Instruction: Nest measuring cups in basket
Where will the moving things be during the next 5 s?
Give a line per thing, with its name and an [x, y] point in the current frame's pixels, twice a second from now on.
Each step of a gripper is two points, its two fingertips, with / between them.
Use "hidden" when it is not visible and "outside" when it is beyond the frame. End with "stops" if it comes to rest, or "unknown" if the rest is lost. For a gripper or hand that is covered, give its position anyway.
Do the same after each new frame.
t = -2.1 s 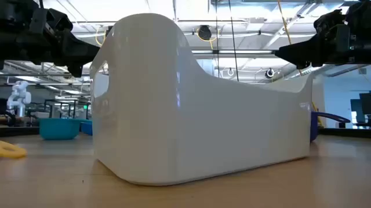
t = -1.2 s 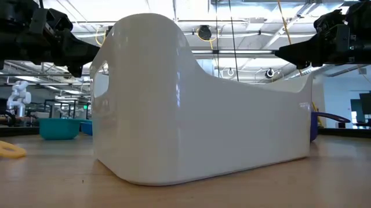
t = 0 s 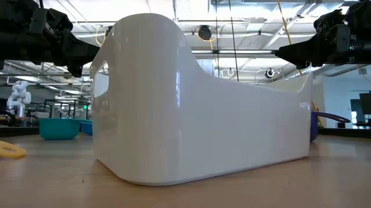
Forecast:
robot's left gripper: [107, 51]/[107, 49] [107, 51]/[107, 49] [107, 47]/[107, 46] [110, 36]/[110, 35] [127, 39]/[127, 33] [154, 77]/[155, 72] [162, 108]/[164, 106] [163, 119]/[165, 116] [162, 125]/[163, 125] [164, 101]/[164, 101] [172, 82]/[172, 82]
robot's right gripper: [280, 56]/[276, 59] [280, 47]/[276, 51] [282, 30]/[278, 36] [282, 30]/[278, 37] [279, 33]/[276, 40] [278, 38]/[275, 44] [276, 43]/[273, 49] [274, 46]/[272, 52] [274, 50]/[272, 56] [266, 47]/[264, 52] [242, 41]/[239, 46]

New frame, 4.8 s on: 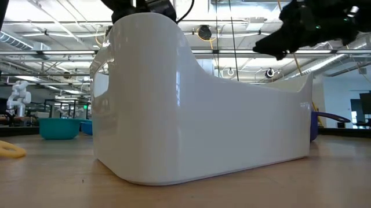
orange measuring cup: hidden [180, 72] [187, 65] [187, 65] [187, 66] [196, 68] [221, 68] [245, 72] [268, 81] [279, 78] [315, 65]
purple measuring cup: [308, 125] [308, 125] [308, 125] [308, 125] [308, 125] [308, 125] [308, 125] [308, 125] [308, 125] [338, 119] hidden
robot's left gripper: [170, 84]/[170, 84] [176, 80]/[176, 79] [183, 75]/[183, 74] [183, 74]/[184, 74] [184, 74]/[184, 74] [183, 75]/[186, 72] [175, 64]/[179, 59] [179, 47]/[182, 42] stops
robot's right gripper: [254, 43]/[252, 48] [225, 43]/[221, 50] [214, 56]/[210, 63] [212, 56]/[209, 62] [213, 60]/[211, 63] [214, 62]/[212, 65] [231, 55]/[229, 58] [277, 58]/[274, 63] [290, 65]/[288, 70] [309, 71]/[307, 77] [330, 37]/[326, 46]

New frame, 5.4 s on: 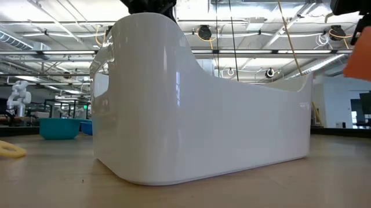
orange measuring cup: [364, 57] [348, 70] [332, 82] hidden [252, 80] [221, 70] [190, 77] hidden hidden hidden hidden
robot's left gripper: [182, 42]/[184, 37] [182, 41]/[185, 35] [182, 41]/[185, 35] [182, 41]/[185, 35] [182, 41]/[185, 35] [183, 39]/[185, 32] [174, 31]/[177, 25] [177, 25]/[179, 18] [172, 51]/[175, 44] [169, 83]/[175, 79] [173, 103]/[180, 99]
robot's right gripper: outside outside outside/[365, 67] [304, 73]/[300, 80] [281, 71]/[279, 77] [236, 49]/[234, 54] [214, 73]/[211, 76] [211, 92]/[207, 94] [212, 90]/[207, 93] [222, 82]/[218, 84] [232, 85]/[230, 86]

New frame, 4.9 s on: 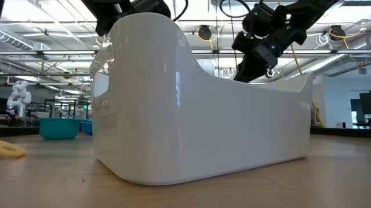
robot's left gripper: [172, 99]/[179, 95] [172, 113]/[179, 109] [176, 119]/[180, 117] [179, 117]/[179, 117] [180, 115]/[182, 114] [176, 85]/[178, 83] [174, 62]/[175, 58] [176, 59]/[176, 54] stops
robot's right gripper: [231, 86]/[229, 87] [234, 82]/[233, 84] [234, 82]/[233, 83] [238, 85]/[236, 86] [243, 89]/[241, 90] [260, 100]/[258, 101] [285, 106]/[282, 106] [289, 119]/[284, 119] [286, 120]/[282, 120] [284, 118]/[276, 117] [285, 125]/[278, 124]

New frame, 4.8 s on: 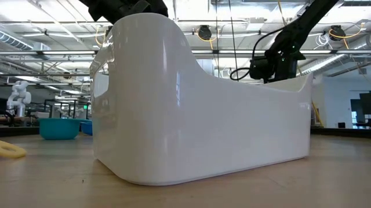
robot's left gripper: [176, 57]/[175, 52] [176, 57]/[175, 51] [177, 56]/[176, 51] [171, 62]/[171, 57] [163, 68]/[165, 64] [154, 53]/[155, 48] [156, 47]/[157, 41] [156, 46]/[157, 41] [156, 46]/[157, 41] [154, 48]/[156, 43] [97, 81]/[97, 77]
robot's right gripper: [285, 126]/[278, 126] [286, 123]/[281, 123] [282, 123]/[279, 123] [272, 113]/[269, 113] [245, 90]/[243, 91] [219, 82]/[216, 84] [217, 106]/[213, 107] [214, 104]/[210, 105] [215, 104]/[210, 105] [220, 101]/[212, 102] [223, 63]/[217, 68]

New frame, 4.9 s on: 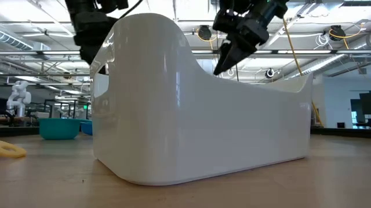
teal measuring cup: [60, 128] [60, 128] [60, 128] [68, 128] hidden [169, 68] hidden hidden hidden hidden hidden
robot's left gripper: [104, 78]/[105, 73] [70, 115]/[70, 114] [67, 124]/[68, 123] [68, 129]/[68, 129] [114, 93]/[114, 93] [162, 75]/[162, 75] [178, 92]/[178, 92] [177, 99]/[177, 99] [176, 110]/[176, 109] [160, 107]/[160, 107] [161, 98]/[161, 98]
robot's right gripper: [223, 69]/[216, 73] [231, 61]/[225, 66] [235, 65]/[229, 69] [235, 65]/[229, 69] [234, 67]/[230, 71] [235, 71]/[232, 75] [236, 73]/[233, 76] [235, 73]/[233, 75] stops

